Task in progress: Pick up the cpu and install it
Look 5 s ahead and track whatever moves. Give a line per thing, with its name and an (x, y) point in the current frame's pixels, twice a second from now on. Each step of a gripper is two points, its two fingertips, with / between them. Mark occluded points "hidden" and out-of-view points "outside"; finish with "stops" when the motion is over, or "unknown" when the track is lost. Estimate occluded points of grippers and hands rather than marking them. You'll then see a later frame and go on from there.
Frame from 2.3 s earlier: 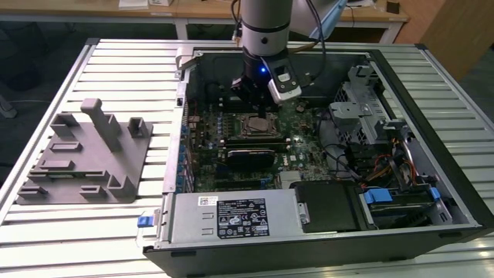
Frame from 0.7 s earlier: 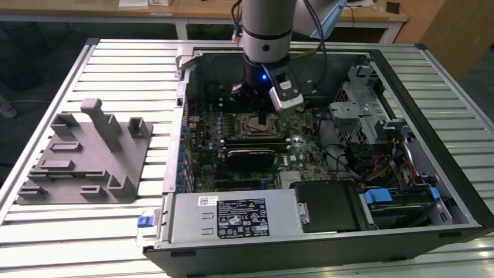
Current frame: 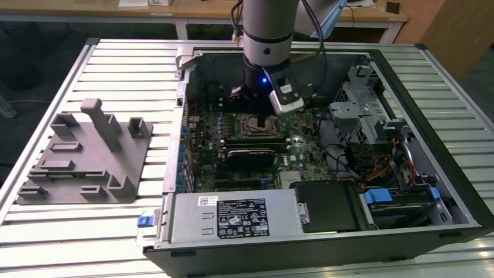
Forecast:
gripper: (260, 124)/(260, 124) (259, 126)/(259, 126) (258, 128)/(258, 128) (258, 128)/(257, 128) (258, 128)/(257, 128) (257, 129)/(257, 129) (257, 131)/(256, 131) (255, 132)/(254, 132) (252, 133)/(252, 133) (249, 135)/(249, 135) (246, 135)/(245, 135)

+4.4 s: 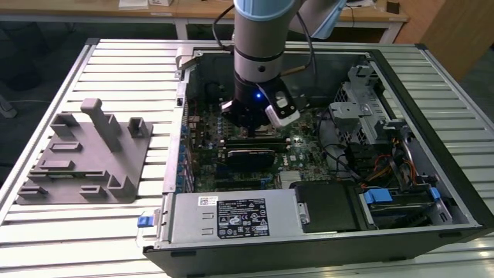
gripper: (250, 134)/(250, 134) (246, 135)/(246, 135) (245, 135)/(245, 135) (245, 135)/(244, 135) (244, 136)/(244, 136) (243, 136)/(243, 136) (243, 137)/(243, 137) (243, 138)/(243, 138) (242, 136)/(242, 136) (240, 136)/(239, 136) (238, 134)/(238, 134)

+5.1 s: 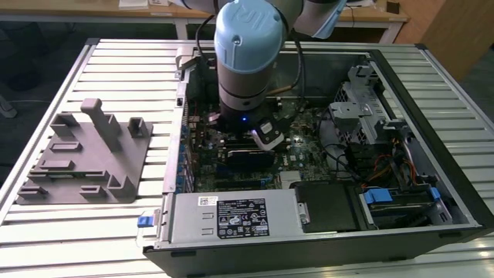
gripper: (238, 134)/(238, 134) (238, 133)/(238, 133) (238, 131)/(238, 131) (238, 126)/(238, 126) (238, 120)/(238, 120) (239, 118)/(239, 118) (243, 120)/(243, 120) (248, 121)/(247, 121) (249, 122)/(249, 122) (251, 124)/(251, 124) (251, 127)/(251, 127)

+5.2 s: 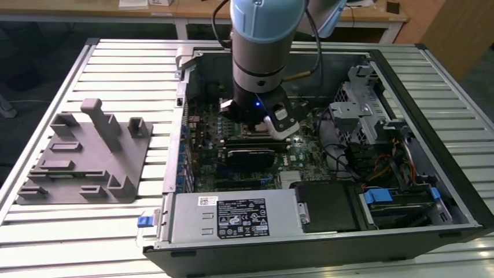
gripper: (250, 127)/(250, 127) (247, 129)/(246, 129) (246, 132)/(246, 132) (246, 134)/(245, 134) (245, 135)/(245, 135) (243, 136)/(243, 136) stops

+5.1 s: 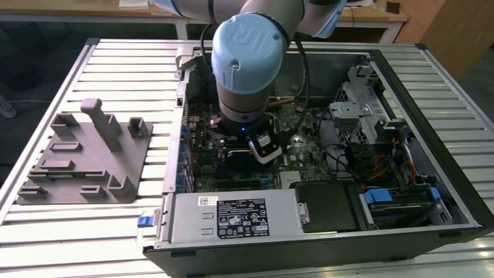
gripper: (240, 136)/(240, 136) (241, 136)/(240, 136) (241, 136)/(240, 136) (241, 136)/(240, 136) (240, 137)/(240, 137) (238, 136)/(238, 136) (237, 135)/(237, 135) (237, 135)/(237, 135) (237, 133)/(237, 133) (237, 129)/(237, 129) (237, 126)/(237, 126)

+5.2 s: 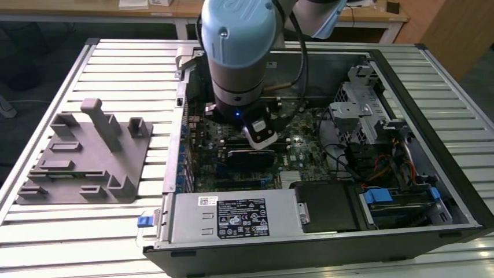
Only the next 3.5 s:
gripper: (238, 127)/(237, 127) (241, 130)/(240, 130) (244, 129)/(244, 129) (245, 128)/(245, 128) (247, 127)/(246, 127) (249, 126)/(249, 126) (252, 124)/(252, 124) (256, 123)/(256, 123)

